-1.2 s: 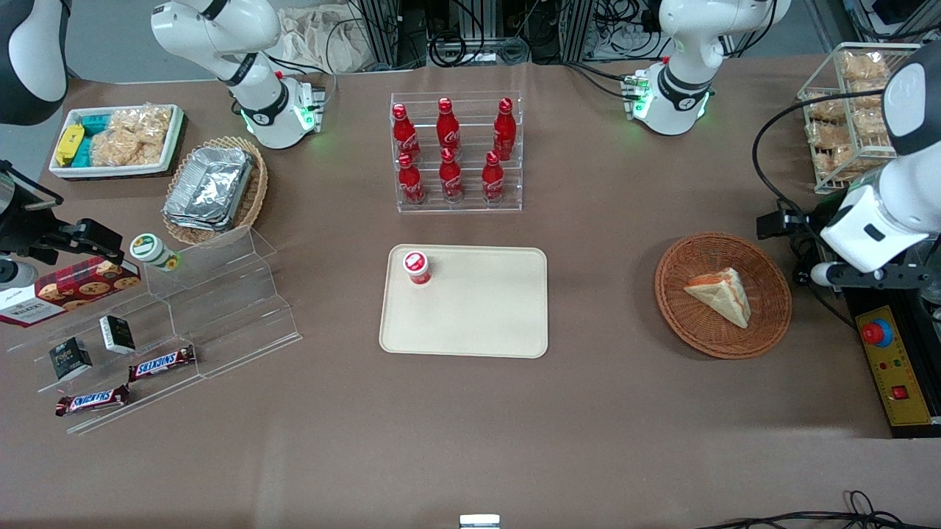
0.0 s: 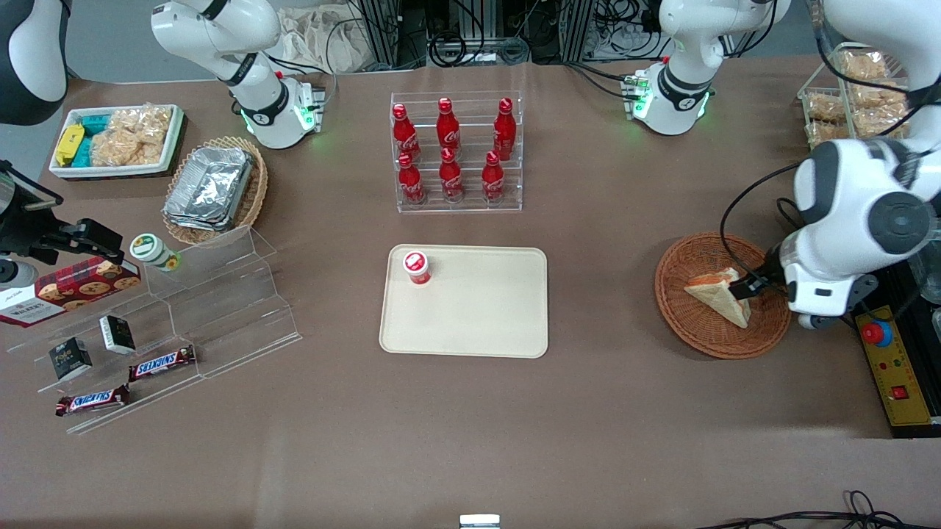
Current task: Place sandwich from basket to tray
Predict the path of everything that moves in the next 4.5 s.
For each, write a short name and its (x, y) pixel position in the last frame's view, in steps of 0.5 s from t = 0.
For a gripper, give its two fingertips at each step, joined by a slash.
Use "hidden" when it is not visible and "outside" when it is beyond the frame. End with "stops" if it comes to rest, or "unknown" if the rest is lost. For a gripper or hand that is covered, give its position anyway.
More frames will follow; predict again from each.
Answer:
triangular wrapped sandwich: (722, 295) (722, 295) (722, 295) (732, 292) (704, 294) (622, 304) hidden hidden (520, 312) (520, 312)
gripper: (740, 292)/(775, 265) (729, 296)/(754, 266) (722, 301)/(742, 273) (737, 299)/(747, 287) (734, 290)/(743, 285) (579, 308)/(588, 306) (519, 314)/(527, 314) (513, 306)/(532, 304) (540, 320)/(583, 312) (617, 293)/(664, 281)

